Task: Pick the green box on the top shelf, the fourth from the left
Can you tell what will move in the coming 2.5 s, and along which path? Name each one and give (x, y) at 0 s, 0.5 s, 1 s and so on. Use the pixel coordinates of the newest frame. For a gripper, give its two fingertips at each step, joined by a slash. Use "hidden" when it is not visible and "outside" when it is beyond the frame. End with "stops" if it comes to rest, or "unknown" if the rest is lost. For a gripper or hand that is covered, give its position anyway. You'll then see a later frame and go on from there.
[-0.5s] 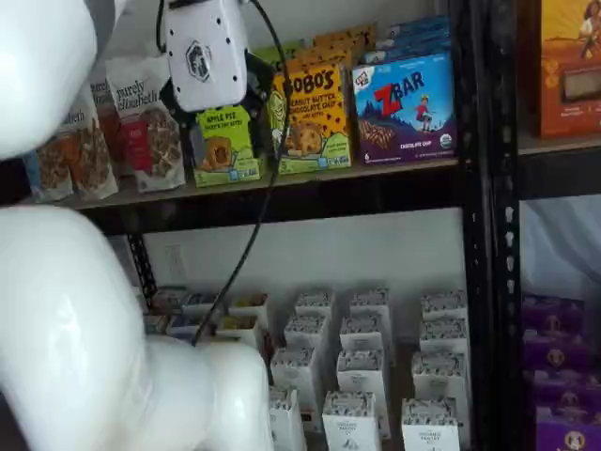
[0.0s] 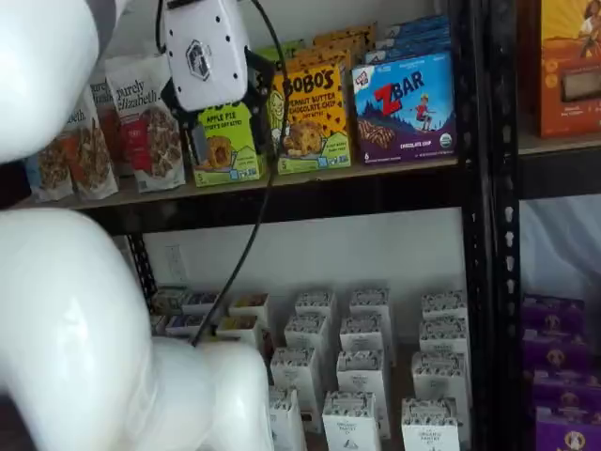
white gripper with black fingers: (196, 164)/(260, 155) (196, 160)/(257, 149) (199, 151)/(256, 142) (204, 145)/(258, 136) (205, 133)/(256, 125) (204, 123)/(254, 116)

